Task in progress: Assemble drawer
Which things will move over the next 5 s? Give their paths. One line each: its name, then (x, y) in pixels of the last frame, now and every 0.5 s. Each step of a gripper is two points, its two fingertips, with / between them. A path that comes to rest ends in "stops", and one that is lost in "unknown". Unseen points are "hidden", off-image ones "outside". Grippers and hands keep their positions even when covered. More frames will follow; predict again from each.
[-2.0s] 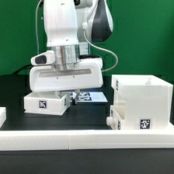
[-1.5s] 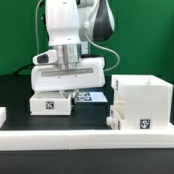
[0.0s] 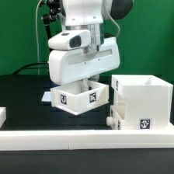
white drawer tray with knob: (80, 97) (85, 98) (88, 99) (92, 100) (96, 101) (97, 103) (99, 105) (103, 105) (107, 104) (108, 104) (109, 104)
gripper: (89, 93)/(90, 93) (87, 94)/(88, 94) (77, 97)/(77, 97) (76, 98)/(76, 97) (79, 100)/(79, 99) (81, 102)/(80, 101) (84, 104)/(84, 103) (88, 103)/(87, 103) (92, 103)/(92, 102) (94, 103)/(94, 102) (99, 105)/(96, 99)

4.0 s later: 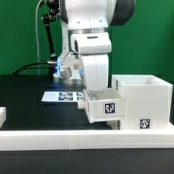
white drawer tray with knob: (107, 104) (108, 104) (109, 104) (109, 104) (109, 104) (109, 104) (111, 104) (117, 104) (126, 103) (127, 103) (129, 103)
gripper: (92, 103)/(92, 102) (94, 103)/(94, 102) (99, 105)/(96, 99) (96, 91)/(92, 85) (84, 85)/(81, 79) (72, 103)/(69, 95) (85, 112)/(81, 102) (95, 113)/(90, 103) (103, 113)/(97, 103) (104, 113)/(98, 103) (105, 113)/(99, 102)

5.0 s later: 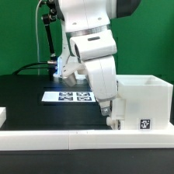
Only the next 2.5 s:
white drawer tray with knob: (129, 103) (129, 103) (129, 103) (129, 103) (134, 102) (137, 102)
gripper: (105, 113)/(99, 102) (109, 111)/(101, 102) (109, 112)/(102, 103) (106, 107)/(99, 99) (116, 108)/(108, 100) (110, 109)/(103, 100)

